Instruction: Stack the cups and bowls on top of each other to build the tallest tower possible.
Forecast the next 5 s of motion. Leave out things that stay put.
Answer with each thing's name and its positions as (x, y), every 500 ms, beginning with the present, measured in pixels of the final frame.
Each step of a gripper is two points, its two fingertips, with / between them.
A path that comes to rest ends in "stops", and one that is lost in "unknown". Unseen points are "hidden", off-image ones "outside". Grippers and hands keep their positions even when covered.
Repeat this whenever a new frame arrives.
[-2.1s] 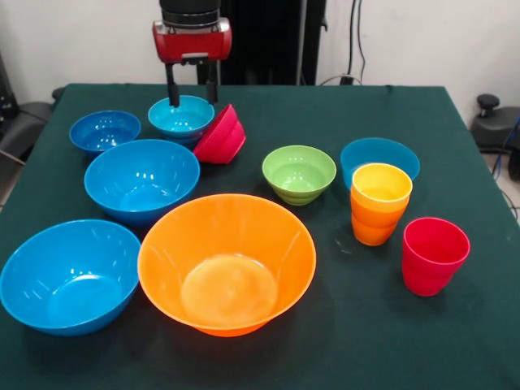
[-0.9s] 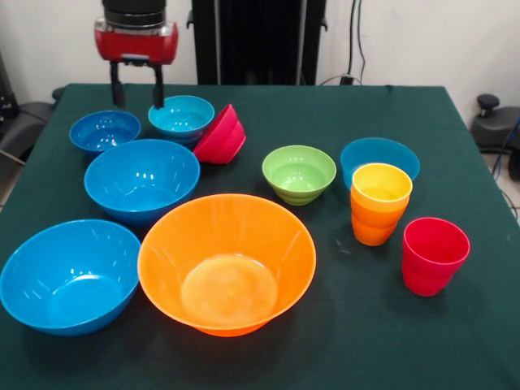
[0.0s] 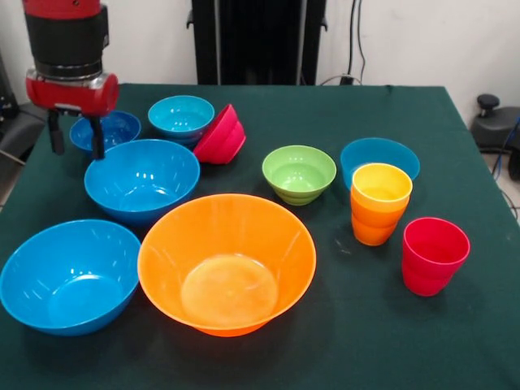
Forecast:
gripper: (100, 161)/(72, 157) (78, 194)/(51, 189) (56, 215)/(30, 209) (48, 228)/(23, 221) (50, 238)/(25, 231) (57, 243)/(31, 236) (33, 216)/(7, 208) (7, 190)/outside (13, 186)/outside (22, 194)/outside (22, 200)/outside

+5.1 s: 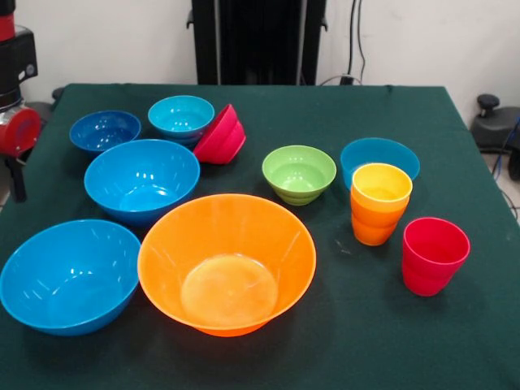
large blue bowl: (71, 277) (71, 277) (71, 277) (71, 277) (71, 277) (68, 277) (64, 269) (79, 261) (98, 256) (93, 260) (89, 259)
large orange bowl: (227, 264) (227, 264) (227, 264) (227, 264) (227, 264) (227, 264) (227, 264) (237, 261) (251, 258) stops
gripper: (21, 202)/outside (17, 207)/outside (38, 216)/(11, 208) (47, 219)/(20, 211) (52, 221)/(26, 213) (74, 228)/(48, 222) (90, 234)/(65, 228) (102, 240)/(77, 234) (85, 239)/(82, 238) (74, 236)/(74, 236) (67, 232)/(67, 232)

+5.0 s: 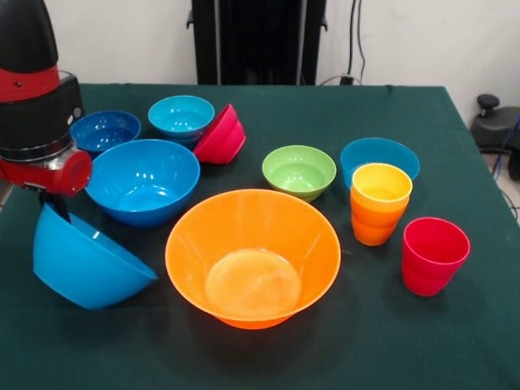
large blue bowl: (89, 259) (75, 235) (59, 212) (59, 197) (69, 187) (109, 182) (144, 181) (173, 183) (196, 185) (205, 185) (208, 186)
gripper: (67, 232)/(67, 232) (57, 205)/(57, 205) (37, 185)/(37, 185) (40, 169)/(40, 169) (51, 160)/(51, 160) (85, 154)/(85, 154) (120, 153)/(120, 153) (143, 156)/(143, 156) (163, 159)/(163, 159) (170, 160)/(170, 160) (171, 160)/(171, 160)

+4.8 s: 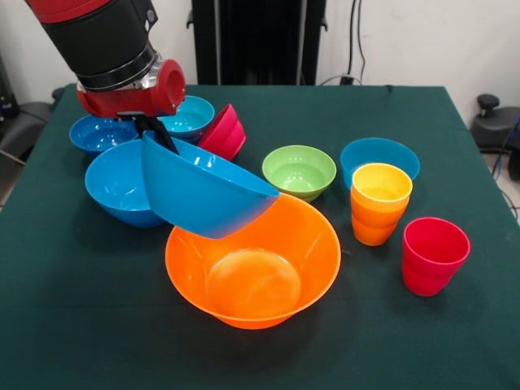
large blue bowl: (206, 185) (210, 186) (232, 186) (248, 232) (245, 260) stops
gripper: (171, 160)/(171, 160) (175, 160)/(175, 160) (196, 160)/(196, 160) (221, 160)/(195, 162) (221, 159)/(190, 161) (206, 158)/(175, 159) (164, 156)/(136, 156) (154, 166)/(126, 165) (158, 175)/(130, 174) (163, 176)/(135, 175) (168, 176)/(140, 176)

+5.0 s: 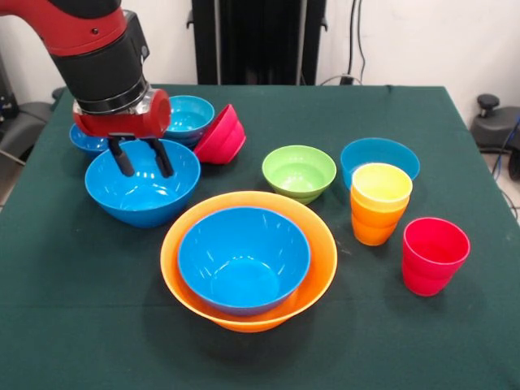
gripper: (168, 176)/(140, 176) (176, 177)/(148, 177) (190, 178)/(161, 179) (190, 179)/(161, 179) (190, 179)/(162, 179) (191, 179)/(162, 180) (194, 178)/(165, 179) (201, 180)/(172, 181) (204, 187)/(175, 189) (212, 193)/(183, 194) (210, 194)/(181, 196)

